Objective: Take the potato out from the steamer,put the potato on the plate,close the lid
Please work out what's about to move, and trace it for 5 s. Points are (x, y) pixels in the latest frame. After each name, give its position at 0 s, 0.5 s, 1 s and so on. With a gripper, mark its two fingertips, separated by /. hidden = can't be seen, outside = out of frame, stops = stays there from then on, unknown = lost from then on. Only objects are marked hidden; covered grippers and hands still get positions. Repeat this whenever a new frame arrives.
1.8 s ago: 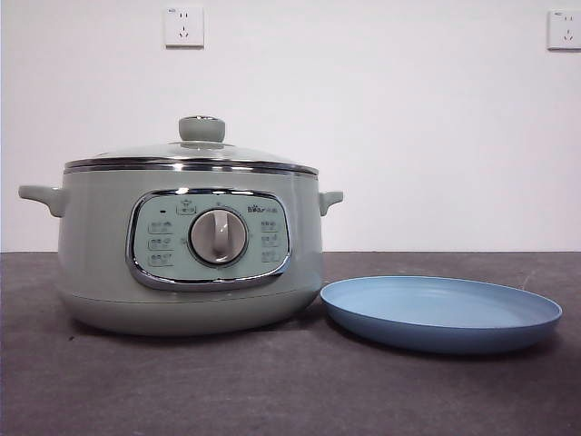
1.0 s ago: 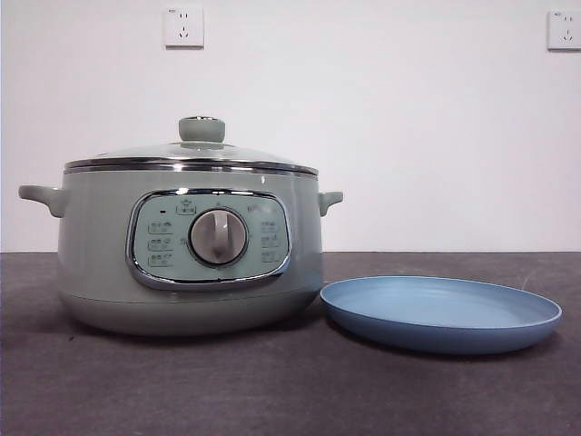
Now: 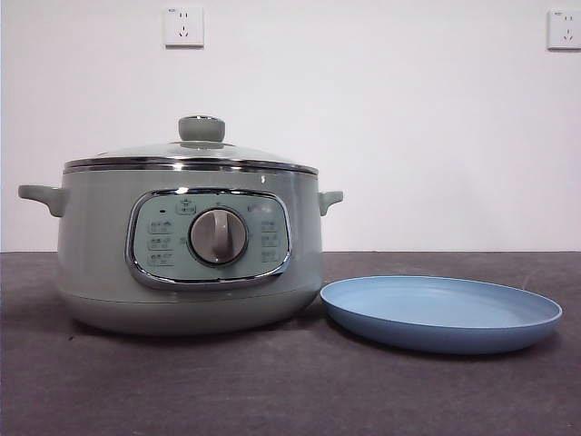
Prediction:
glass lid with knob: (192, 150) (192, 150) (192, 150) (192, 150) (192, 150) (192, 150) (190, 145) (198, 30) hidden hidden hidden
left gripper: outside outside (129, 13)/(177, 0) (155, 84)/(212, 63) (170, 133)/(228, 117) (180, 143)/(229, 135) (183, 137)/(229, 130) outside outside outside outside

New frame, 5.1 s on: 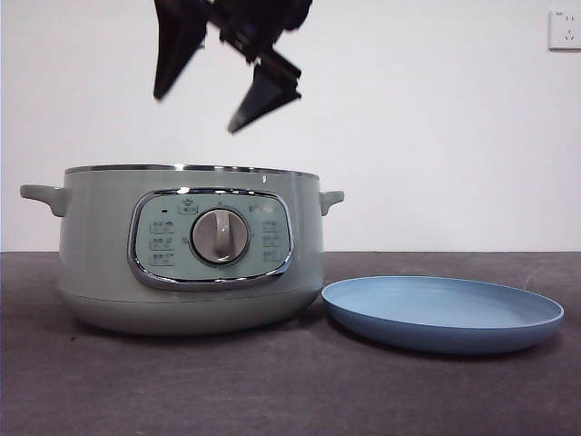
orange-brown potato: hidden hidden hidden hidden (469, 14) (454, 173) (468, 294) stops
right gripper: (157, 98)/(231, 131) (155, 184)/(229, 202) (168, 187)/(220, 195) outside (437, 10)/(491, 0) (418, 172)/(477, 164) (426, 289)/(490, 285) (417, 265)/(500, 272) (416, 108)/(495, 133) outside outside

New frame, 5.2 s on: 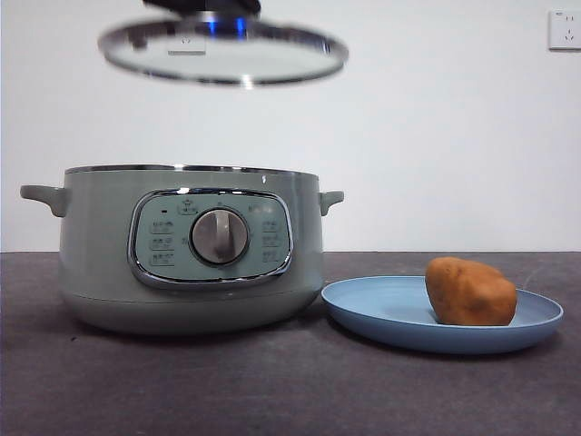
glass lid with knob: (223, 46) (211, 108) (196, 133) (192, 150) stops
left gripper: (212, 18)/(259, 12) (206, 90)/(248, 84) (192, 120)/(234, 114) (192, 127)/(235, 117) (200, 98)/(244, 82) outside outside outside outside outside outside

